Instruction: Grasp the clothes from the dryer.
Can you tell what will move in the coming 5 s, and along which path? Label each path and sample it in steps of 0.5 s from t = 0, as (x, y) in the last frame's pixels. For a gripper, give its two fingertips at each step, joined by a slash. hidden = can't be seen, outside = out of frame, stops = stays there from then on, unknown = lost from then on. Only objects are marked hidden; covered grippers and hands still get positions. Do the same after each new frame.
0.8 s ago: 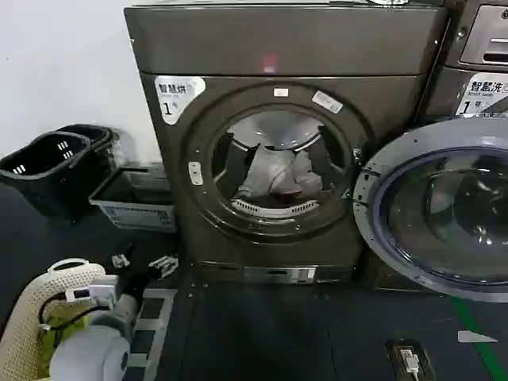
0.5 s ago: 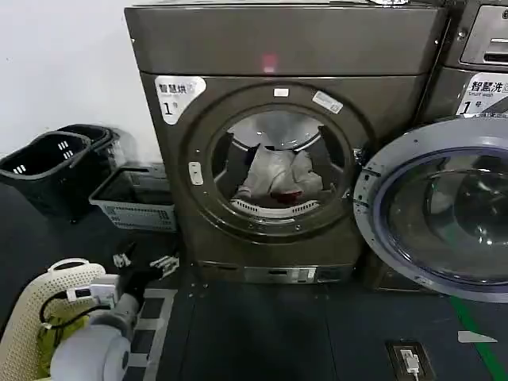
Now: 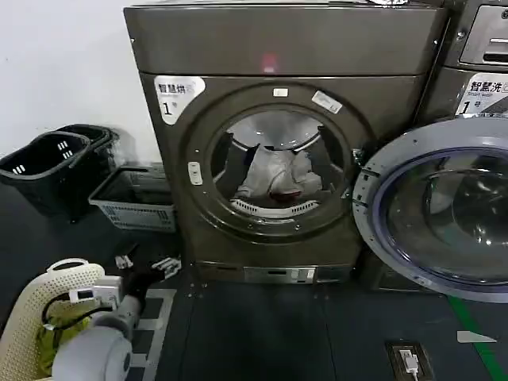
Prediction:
grey and red clothes: (280, 176) (266, 176) (256, 176) (247, 175) (241, 176) (240, 179) (239, 181) (238, 186) (237, 193) (233, 203) (232, 216)
robot gripper: (136, 244)/(179, 247) (136, 244)/(179, 245) (137, 244)/(181, 245) (140, 244)/(184, 245) (144, 244)/(187, 246) (148, 244)/(189, 246) (151, 244)/(192, 247) (153, 244)/(194, 247) (155, 244)/(196, 247) (156, 246)/(195, 252) (158, 248)/(198, 251)

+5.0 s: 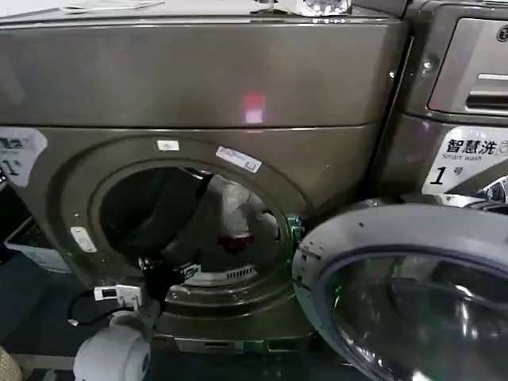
grey and red clothes: (232, 216) (232, 233) (230, 250) (230, 249) (230, 248) (230, 248) (233, 249) (238, 250) (237, 250) (237, 259) (211, 246)
robot gripper: (158, 248)/(198, 251) (163, 251)/(201, 253) (170, 252)/(207, 256) (191, 240)/(219, 248) (209, 238)/(224, 253) (222, 244)/(223, 265) (228, 247)/(223, 267) (228, 249)/(225, 263) (224, 249)/(223, 257) (213, 240)/(216, 245) (202, 223)/(206, 226)

